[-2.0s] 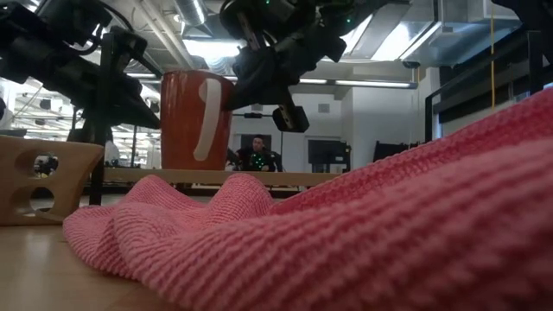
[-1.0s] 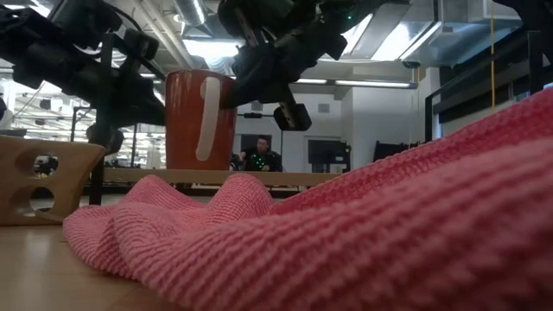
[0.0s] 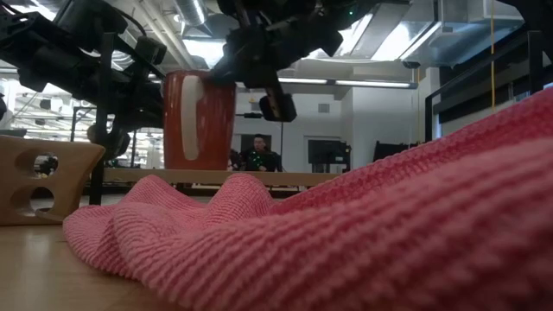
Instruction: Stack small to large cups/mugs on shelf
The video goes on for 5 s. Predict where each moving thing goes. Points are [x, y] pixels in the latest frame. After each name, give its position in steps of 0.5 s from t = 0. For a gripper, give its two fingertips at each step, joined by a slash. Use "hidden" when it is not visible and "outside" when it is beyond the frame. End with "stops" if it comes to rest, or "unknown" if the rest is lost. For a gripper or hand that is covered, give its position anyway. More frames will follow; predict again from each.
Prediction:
red mug with white handle: [199, 120] [199, 120] [199, 120] [199, 120] [198, 120] [197, 121] [198, 120] [201, 120] [202, 120] [207, 120] [212, 120]
wooden shelf with black frame: [298, 164] [298, 164] [298, 164] [298, 164] [298, 164] [298, 164] [299, 164] [299, 164] [300, 164] [307, 164] [312, 164]
robot's left gripper: [185, 129]/[186, 128] [185, 129]/[185, 128] [186, 129]/[187, 128] [182, 136]/[183, 135] [181, 137]/[181, 136] [184, 134]/[185, 133] [191, 127]/[192, 126] [201, 130]/[201, 129] [201, 130]/[201, 129] [197, 136]/[198, 135] [181, 142]/[181, 141]
robot's right gripper: [207, 79]/[208, 80] [207, 74]/[208, 76] [207, 71]/[207, 73] [209, 71]/[209, 73] [214, 74]/[214, 76] [216, 71]/[217, 73] [219, 44]/[219, 46] [217, 34]/[217, 36] [218, 37]/[218, 38] [225, 53]/[225, 55] [225, 58]/[226, 59]

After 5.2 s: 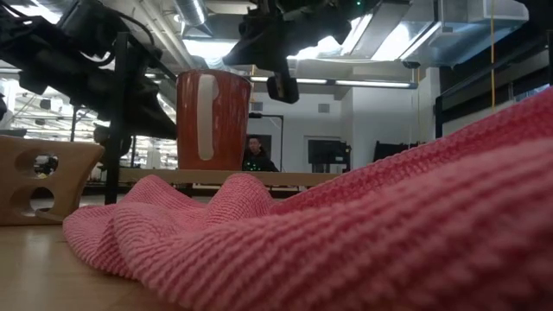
robot's left gripper: [179, 137]/[180, 136] [181, 130]/[182, 129] [184, 126]/[184, 125] [183, 128]/[184, 127] [184, 127]/[184, 126] [182, 125]/[182, 124] [182, 125]/[182, 124] [181, 125]/[181, 124] [180, 124]/[180, 123] [168, 113]/[168, 112] [132, 122]/[132, 121]
robot's right gripper: [227, 60]/[227, 61] [228, 63]/[229, 65] [239, 63]/[240, 65] [241, 57]/[242, 58] [227, 75]/[227, 75] [228, 81]/[228, 81] [226, 81]/[226, 81] [215, 80]/[215, 81] [216, 84]/[216, 84] [243, 54]/[245, 56] [275, 32]/[276, 33]

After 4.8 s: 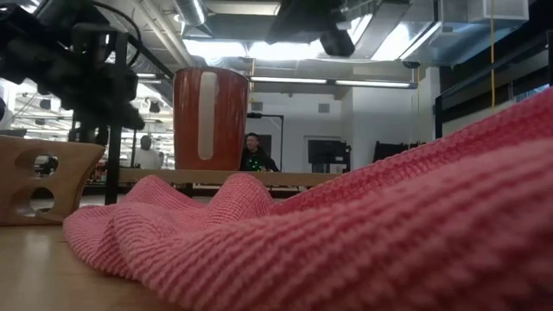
robot's left gripper: [140, 127]/[141, 126] [127, 114]/[128, 113] [127, 114]/[128, 113] [127, 114]/[128, 113] [127, 114]/[128, 113] [127, 114]/[128, 113] [127, 114]/[128, 113] [134, 117]/[134, 116] [142, 109]/[142, 108] [161, 24]/[161, 22] outside
robot's right gripper: [268, 41]/[269, 42] [283, 22]/[283, 23] [280, 21]/[280, 22] [279, 21]/[280, 22] [281, 28]/[281, 29] [282, 30]/[282, 31] [280, 26]/[281, 27] outside/[278, 1] outside outside outside

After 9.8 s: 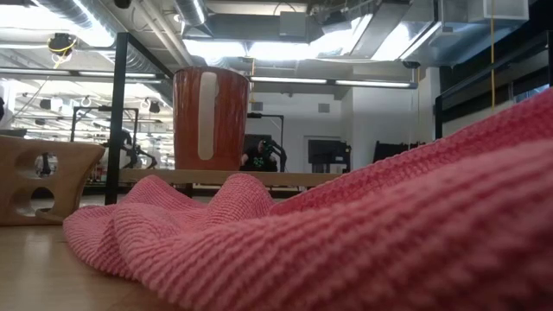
dark teal cup: hidden hidden hidden [460, 29] [364, 64] [334, 105] [320, 109] [330, 122] [334, 123] [326, 121] [314, 123]
robot's right gripper: outside outside outside outside [359, 25]/[359, 26] [349, 79]/[349, 80] [345, 88]/[344, 89] [341, 92]/[340, 95] [336, 88]/[336, 94] [328, 83]/[328, 88] [323, 81]/[322, 85]

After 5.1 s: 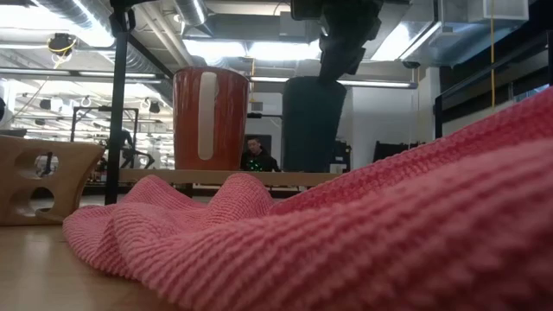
wooden block with holes: [39, 181] [39, 181] [39, 181] [39, 181] [39, 181] [39, 181] [39, 181] [39, 181] [35, 180] [16, 178] [8, 167]
robot's left gripper: outside outside [171, 7]/[170, 4] [170, 9]/[170, 6] [149, 37]/[149, 34] [49, 67]/[49, 64] outside outside outside outside outside
robot's right gripper: [323, 81]/[322, 85] [322, 80]/[321, 84] [329, 67]/[328, 73] [318, 62]/[318, 67] [305, 13]/[306, 17] outside outside outside outside outside/[314, 0] [313, 4]/[315, 7]

